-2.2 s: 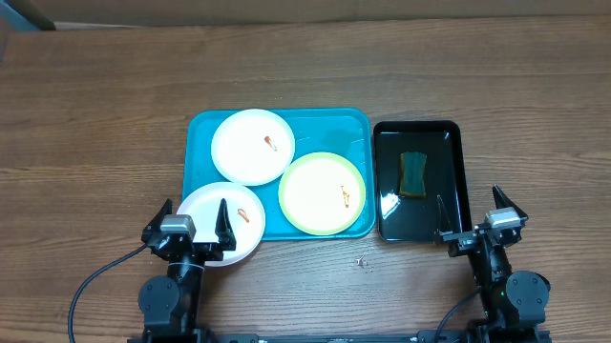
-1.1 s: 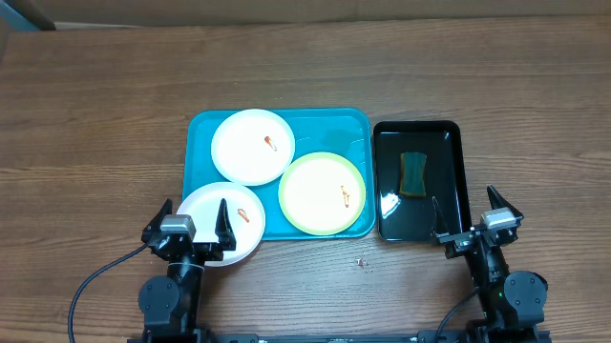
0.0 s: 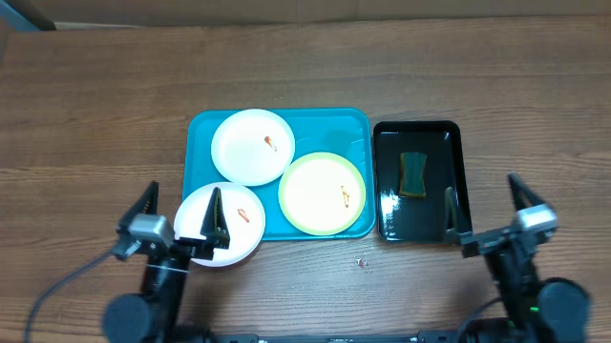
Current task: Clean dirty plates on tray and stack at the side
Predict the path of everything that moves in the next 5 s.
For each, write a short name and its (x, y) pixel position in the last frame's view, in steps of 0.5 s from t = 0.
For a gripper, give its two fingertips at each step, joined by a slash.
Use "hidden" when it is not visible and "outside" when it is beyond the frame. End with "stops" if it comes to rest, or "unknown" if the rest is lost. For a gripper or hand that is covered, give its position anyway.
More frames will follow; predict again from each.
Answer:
green and yellow sponge: (412, 174) (412, 174) (412, 174) (412, 175) (413, 177) (413, 182) (413, 182) (413, 183) (412, 185) (418, 191) (399, 180)
robot's left gripper: (158, 182)/(215, 188) (187, 189)/(238, 184) (235, 200)/(256, 196) (266, 200)/(292, 197) (265, 195)/(294, 193) (266, 192)/(291, 190) (265, 194)/(289, 192) (267, 195)/(288, 194) (276, 193)/(285, 193) (280, 193)/(282, 193) (282, 192)/(282, 192)
robot's right gripper: (448, 190)/(507, 175) (432, 144)/(484, 134) (423, 146)/(451, 152) (406, 166)/(433, 172) (409, 191)/(411, 191) (402, 171)/(430, 176) (415, 168)/(417, 168) (407, 178)/(439, 181) (405, 183)/(434, 186) (423, 191)/(423, 191) (428, 181)/(428, 181)

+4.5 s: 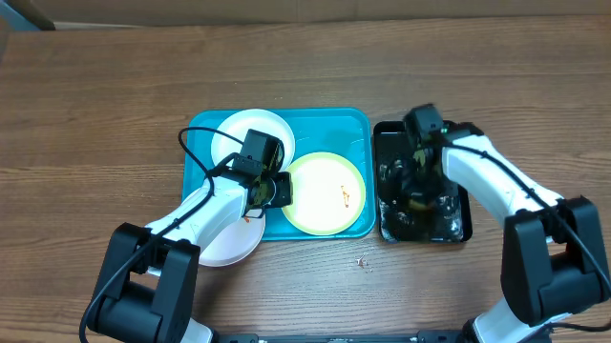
yellow plate: (322, 193) (323, 192) (324, 191) (325, 190) (325, 190) (325, 190) (325, 190) (325, 190) (322, 189) (322, 138) (381, 129)
green and yellow sponge: (418, 191) (399, 180) (380, 169) (360, 166) (347, 185) (341, 191) (355, 186) (412, 164) (425, 177) (427, 182) (428, 182)
robot's left gripper: (280, 193)/(282, 193) (282, 192)/(282, 192) (282, 192)/(282, 192) (282, 192)/(282, 192) (281, 192)/(282, 192) (281, 194)/(281, 194) (281, 194)/(281, 194) (274, 195)/(287, 192) (281, 198)/(281, 197) (271, 140)/(271, 140) (326, 121)/(327, 121)
robot's right gripper: (423, 191)/(423, 191) (428, 181)/(428, 181) (416, 180)/(416, 180) (357, 170)/(357, 170) (357, 182)/(357, 182) (347, 194)/(347, 194) (321, 183)/(321, 183) (412, 153)/(412, 153) (420, 183)/(423, 183) (428, 165)/(455, 177) (467, 126)/(495, 155)

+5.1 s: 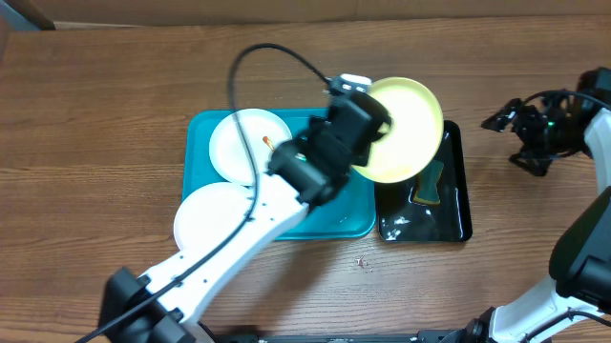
yellow plate: (396, 130) (417, 131) (407, 124) (351, 136) (153, 118) (116, 141) (127, 149) (132, 152) stops
white plate: (251, 147) (251, 147) (251, 147) (251, 147) (251, 147) (251, 147) (251, 147) (251, 147) (251, 147) (251, 147) (264, 147)
robot's left gripper: (343, 121)/(343, 121) (392, 118)/(392, 118) (384, 115)/(384, 115) (311, 119)/(311, 119) (114, 139)/(114, 139) (80, 167)/(80, 167) (99, 181)/(121, 158) (163, 159)/(191, 143) (201, 158)/(234, 152) (202, 155)/(227, 149) (215, 162)/(228, 159)
robot's right gripper: (484, 126)/(510, 157) (504, 126)/(532, 158) stops

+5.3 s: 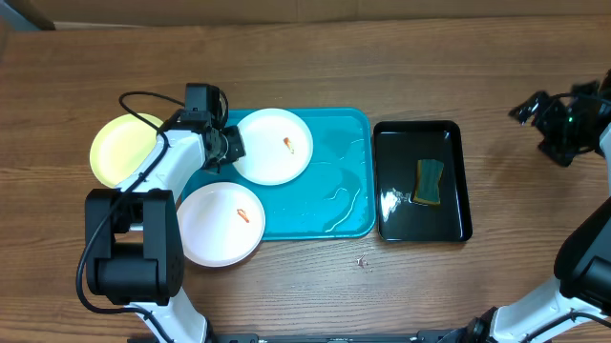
white plate: (272, 147) (285, 147) (286, 147) (286, 147) (286, 147) (286, 147) (286, 147) (286, 147) (287, 147) (290, 147) (293, 161)
green and yellow sponge: (428, 182) (428, 182) (428, 182) (427, 185) (425, 188) (423, 191) (422, 193) (421, 195) (421, 184) (425, 177) (428, 171)
robot's left gripper: (229, 152)/(233, 151) (242, 152)/(250, 150) (243, 159)/(255, 156) (243, 157)/(256, 154) (239, 156)/(256, 153) (239, 156)/(254, 152) (240, 155)/(253, 153) (238, 153)/(252, 151) (243, 152)/(256, 151) (246, 156)/(257, 155) (252, 163)/(254, 163)
robot's right gripper: (510, 115)/(538, 146) (489, 132)/(505, 155) (423, 168)/(449, 175) (426, 198)/(427, 198) (417, 173)/(435, 177) (414, 178)/(425, 181) (417, 184)/(438, 190) (420, 190)/(421, 191) (423, 179)/(423, 179) (425, 173)/(425, 173) (428, 169)/(428, 169)

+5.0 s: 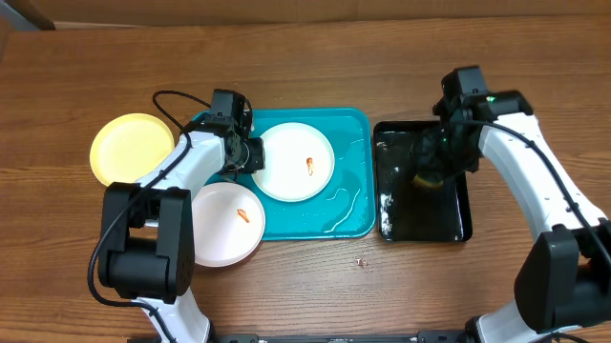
green and yellow sponge: (428, 171) (415, 158) (378, 141) (348, 149) (323, 160) (310, 154) (311, 128) (327, 126) (313, 143) (310, 140) (356, 127)
robot's right gripper: (429, 167)/(429, 167) (428, 158)/(428, 158) (391, 143)/(391, 143) (332, 143)/(332, 143) (327, 159)/(327, 159) (299, 167)/(299, 167) (327, 121)/(327, 121) (316, 135)/(316, 135) (320, 147)/(320, 147) (292, 147)/(292, 147) (370, 123)/(370, 123)

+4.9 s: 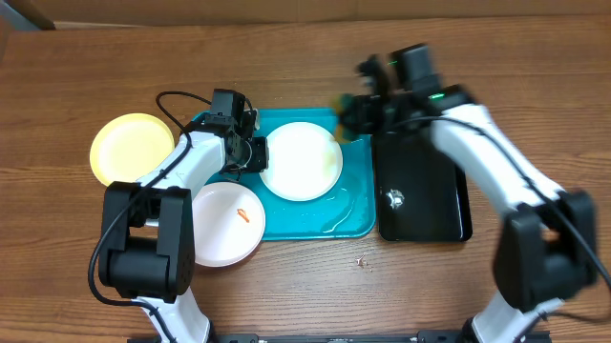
white plate: (301, 161) (301, 161) (299, 159) (299, 142) (330, 102) (379, 115) (362, 118) (219, 121) (107, 145) (110, 155) (127, 153)
green and yellow sponge: (346, 118) (398, 162) (422, 186) (421, 181) (421, 181) hidden (421, 181) stops
robot's left gripper: (257, 162)/(264, 162) (259, 159)/(264, 159) (258, 159)/(264, 159) (251, 135)/(251, 135) (301, 93)/(301, 93) (380, 108)/(380, 108) (338, 106)/(338, 106) (170, 131)/(170, 131) (69, 170)/(69, 170) (62, 185)/(88, 155) (120, 186)/(147, 163)
robot's right gripper: (341, 121)/(341, 121) (417, 174)/(417, 174) (411, 175)/(439, 180) (472, 129)/(513, 150) stops

